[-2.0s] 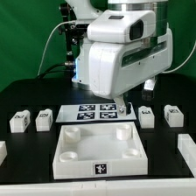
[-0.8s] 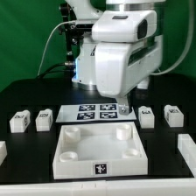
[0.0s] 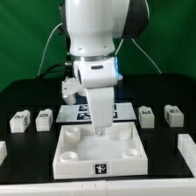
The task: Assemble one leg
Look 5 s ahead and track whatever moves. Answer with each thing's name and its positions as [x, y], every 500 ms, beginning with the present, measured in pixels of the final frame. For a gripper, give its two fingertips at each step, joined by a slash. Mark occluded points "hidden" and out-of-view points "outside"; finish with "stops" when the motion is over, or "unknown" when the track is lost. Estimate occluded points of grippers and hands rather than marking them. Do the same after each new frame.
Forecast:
white square tabletop: [100, 149] [100, 149] [100, 149] [100, 149] [113, 153] [129, 158] [145, 162] stops
gripper: [100, 134]/[96, 120] [97, 140]/[96, 125] [96, 134]/[96, 130] [96, 133]/[96, 131] [96, 133]/[96, 131] [125, 138]/[124, 136] [136, 143]/[136, 142] [136, 146]/[135, 140] [137, 152]/[133, 135] [136, 152]/[133, 135] [144, 133]/[146, 118]

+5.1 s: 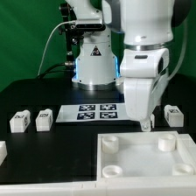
white table leg with tags: [174, 116] [174, 116] [174, 116] [174, 116] [174, 116] [174, 116] [174, 116] [175, 115] [177, 115] [177, 99] [176, 84]
gripper: [149, 129]/[155, 115] [159, 122]/[179, 111] [170, 112]/outside [169, 111]/outside [164, 108]/[191, 105] [164, 111]/[191, 109] [164, 116]/[190, 113] [171, 115]/[183, 114] [171, 115]/[183, 114] [170, 106]/[182, 104] [168, 74]/[181, 72]

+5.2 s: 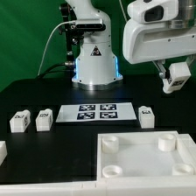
white table leg with tags: [176, 77] [176, 88] [175, 99] [175, 110] [184, 131] [186, 143] [185, 148] [185, 150] stops
gripper: [169, 78]/[183, 76] [163, 83]/[179, 80] [160, 93]/[176, 91] [165, 106]/[182, 103] [177, 128]/[194, 124] [177, 141]/[194, 137] [174, 148]/[190, 144] [174, 149]/[191, 145] [165, 152]/outside [163, 152]/outside [163, 152]/outside

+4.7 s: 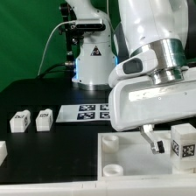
gripper: [163, 152]/outside [163, 152]/outside [167, 141]/outside [169, 137]/outside [169, 147]/outside [175, 147]/outside [173, 148]/[191, 143] [177, 144]/[194, 149] [184, 143]/outside [192, 144]/[194, 151] [180, 139]/outside

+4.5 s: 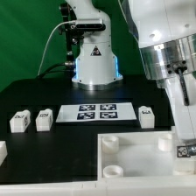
gripper: [192, 144]/[194, 151] [180, 139]/outside [173, 141]/outside [161, 147]/outside [172, 145]/[191, 148] [176, 142]/[183, 149] [178, 141]/[184, 151] [170, 140]/outside [160, 146]/outside [168, 147]/[194, 145] [174, 143]/[190, 148]

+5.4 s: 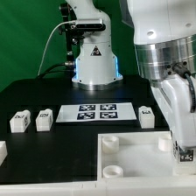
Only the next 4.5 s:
gripper: [178, 142]/[184, 151] [181, 140]/[191, 153] [173, 138]/outside [167, 146]/outside [174, 148]/outside [173, 144]/[187, 151] [176, 140]/[178, 150] [177, 139]/[175, 149] [186, 130]/[187, 149] [188, 124]/[193, 142]

